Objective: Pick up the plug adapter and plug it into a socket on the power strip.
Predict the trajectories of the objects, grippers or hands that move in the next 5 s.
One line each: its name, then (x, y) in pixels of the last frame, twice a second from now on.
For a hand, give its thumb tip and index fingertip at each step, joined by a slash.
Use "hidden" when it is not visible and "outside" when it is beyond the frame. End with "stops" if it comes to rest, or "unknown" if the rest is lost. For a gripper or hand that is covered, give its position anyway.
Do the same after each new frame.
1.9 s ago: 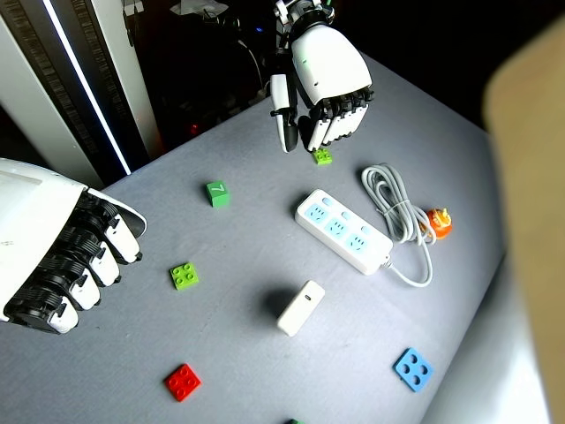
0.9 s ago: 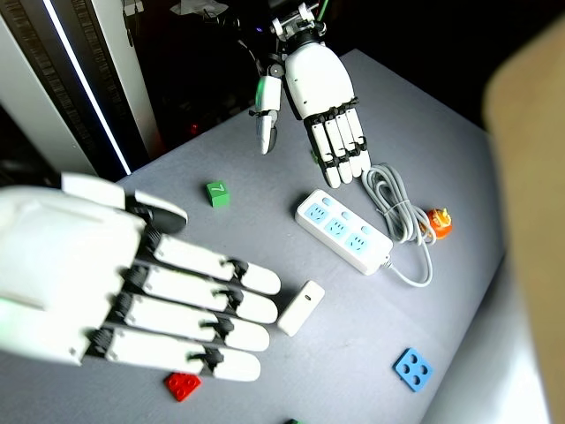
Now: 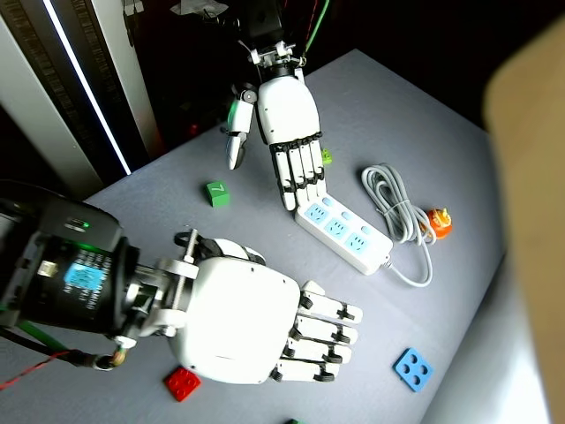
white plug adapter: (300, 308) hidden hidden hidden (300, 308) hidden hidden hidden (337, 278) (363, 250) (369, 238)
left robot hand: (263, 263)/(359, 316) (285, 271)/(365, 306) (289, 279)/(364, 314) (291, 286)/(359, 318) (288, 293)/(349, 319) (289, 293)/(334, 314) (293, 295)/(321, 313) (301, 298)/(330, 318) (331, 262)/(365, 281) (353, 231)/(390, 250) (360, 221)/(394, 239)
right robot hand: (233, 168)/(290, 208) (243, 173)/(302, 212) (246, 180)/(304, 216) (251, 183)/(305, 217) stops

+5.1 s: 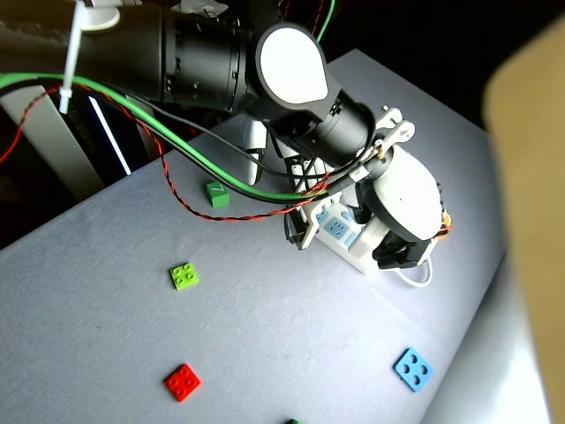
left robot hand: (362, 218)/(394, 237) (359, 221)/(391, 239) (357, 224)/(387, 241) (355, 226)/(385, 243) stops

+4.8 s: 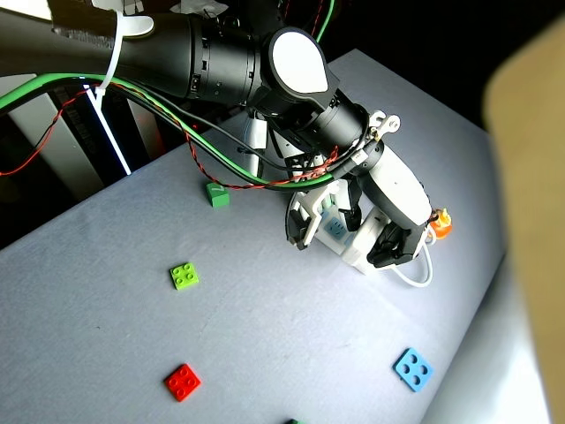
left robot hand: (353, 226)/(382, 239) (353, 226)/(382, 239) (350, 228)/(380, 240) (350, 228)/(380, 241) (350, 226)/(383, 239) (350, 212)/(400, 228) (351, 197)/(417, 216) (310, 217)/(403, 225) (257, 211)/(346, 212) (226, 197)/(314, 191) (213, 197)/(268, 189)
right robot hand: (253, 184)/(311, 213) (252, 184)/(311, 213) (252, 183)/(311, 214) (252, 182)/(311, 214) (252, 182)/(311, 213) (252, 181)/(313, 212) (252, 180)/(315, 210) (257, 176)/(320, 208) (270, 163)/(326, 198) (290, 151)/(337, 166) (288, 146)/(320, 149)

